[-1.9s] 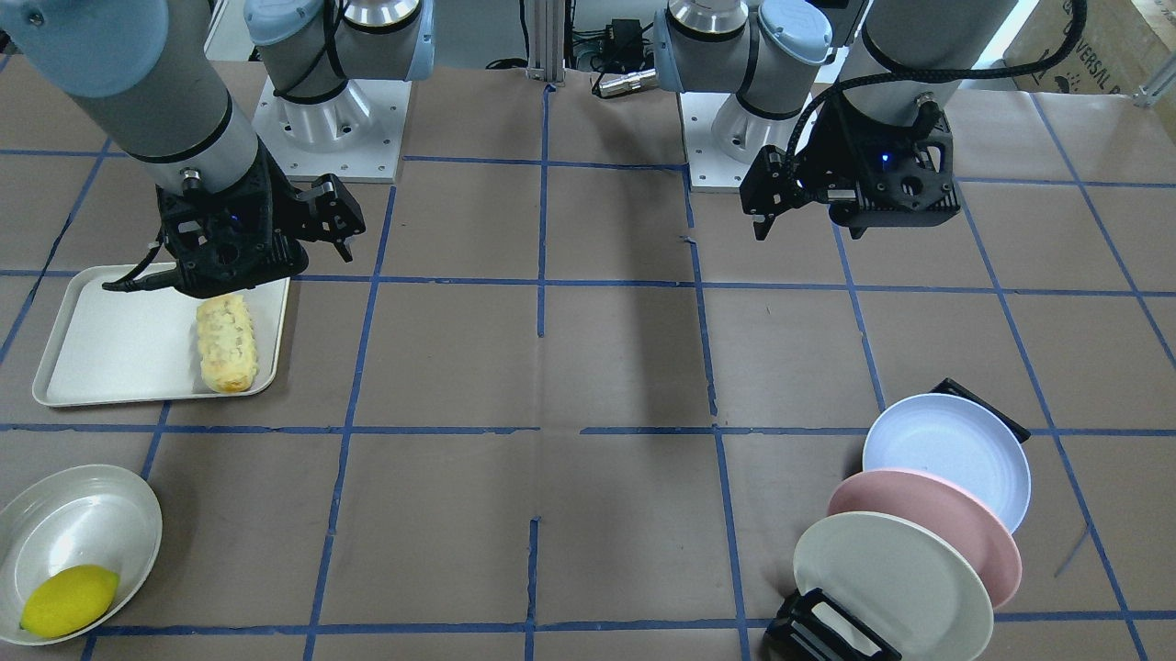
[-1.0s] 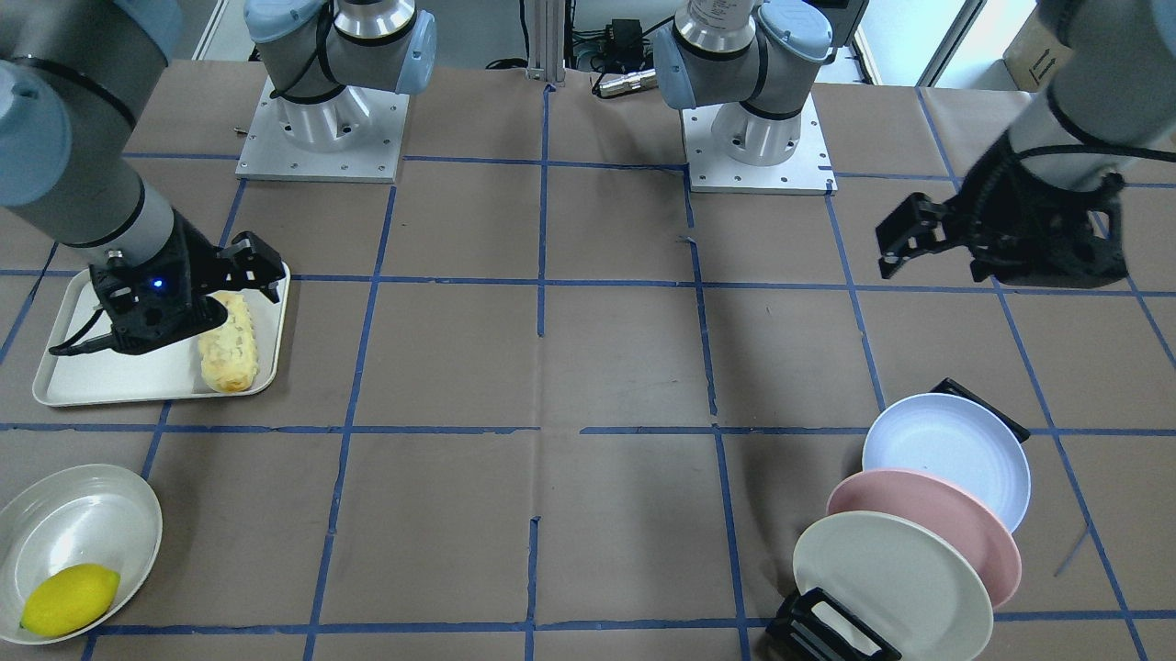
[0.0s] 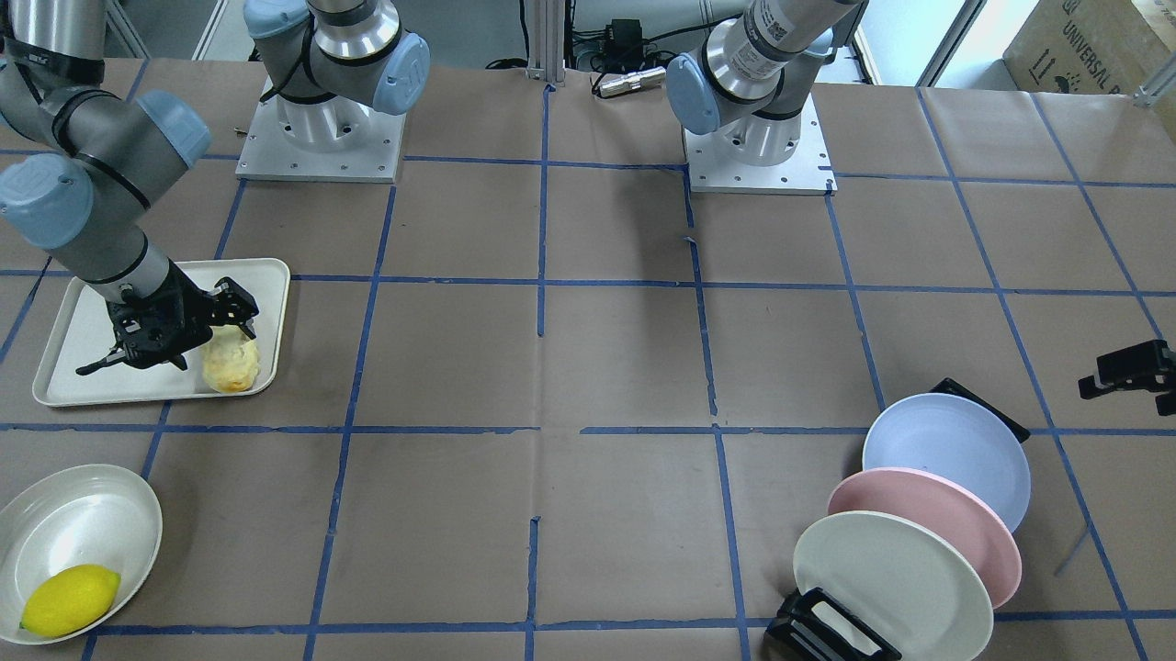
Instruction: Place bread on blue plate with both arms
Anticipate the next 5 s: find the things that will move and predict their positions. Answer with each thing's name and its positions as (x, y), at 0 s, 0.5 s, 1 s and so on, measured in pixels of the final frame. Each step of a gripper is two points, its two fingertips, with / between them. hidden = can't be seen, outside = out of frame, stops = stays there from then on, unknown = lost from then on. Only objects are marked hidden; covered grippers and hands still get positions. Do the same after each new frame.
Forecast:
yellow bread loaf: (226, 343) (222, 338) (215, 326) (250, 306) (285, 287) stops
blue plate: (946, 465) (946, 465) (946, 465) (946, 465) (946, 465) (952, 447) (961, 418) (932, 371) (825, 320) (684, 342) (584, 388)
robot's left gripper: (1153, 406)/(1082, 391) (1115, 483)/(1059, 467) (1050, 494)/(1007, 481) (1028, 486)/(989, 474) (1010, 478)/(980, 468) (1000, 476)/(994, 474) (1017, 450)/(1013, 449) (1017, 374)/(1012, 372) (896, 314)/(890, 312) (748, 347)/(741, 345) (633, 400)/(626, 397)
robot's right gripper: (249, 337)/(185, 365) (242, 339)/(210, 349) (220, 318)/(207, 321) (248, 286)/(234, 288) (303, 262)/(287, 263) (295, 263)/(278, 265) stops

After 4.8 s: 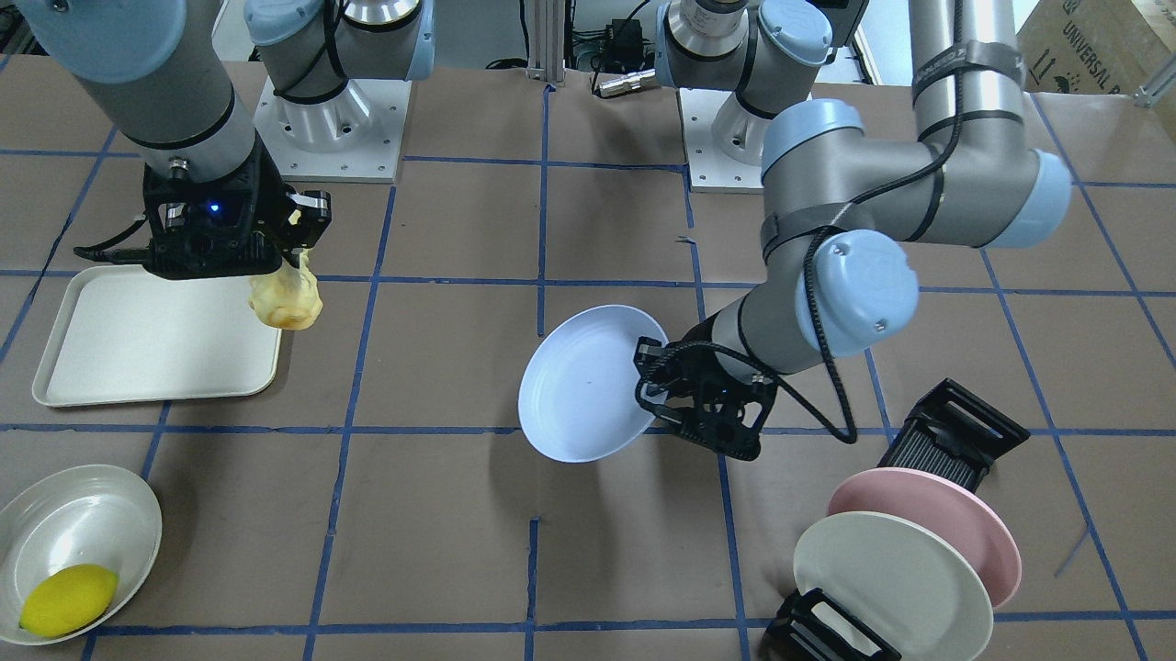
yellow bread loaf: (287, 283) (289, 283) (293, 284) (368, 338) (445, 397) (467, 419) (480, 435) (493, 450) stops
blue plate: (594, 384) (562, 396) (532, 410) (526, 422) stops
robot's left gripper: (663, 389)/(656, 386) (597, 414)/(590, 411) (591, 419)/(583, 416) (630, 437)/(583, 422) (748, 392)/(673, 379) (797, 338)/(715, 328) (827, 322)/(743, 314) (843, 289)/(756, 281) (846, 286)/(759, 278) stops
robot's right gripper: (295, 263)/(275, 264) (295, 263)/(275, 264) (302, 264)/(282, 265) (386, 308)/(365, 310) (451, 382)/(430, 385) (516, 434)/(496, 438) (527, 452)/(502, 456) (538, 445)/(475, 452) (495, 445)/(417, 452) (379, 418)/(292, 426) (290, 348)/(189, 355)

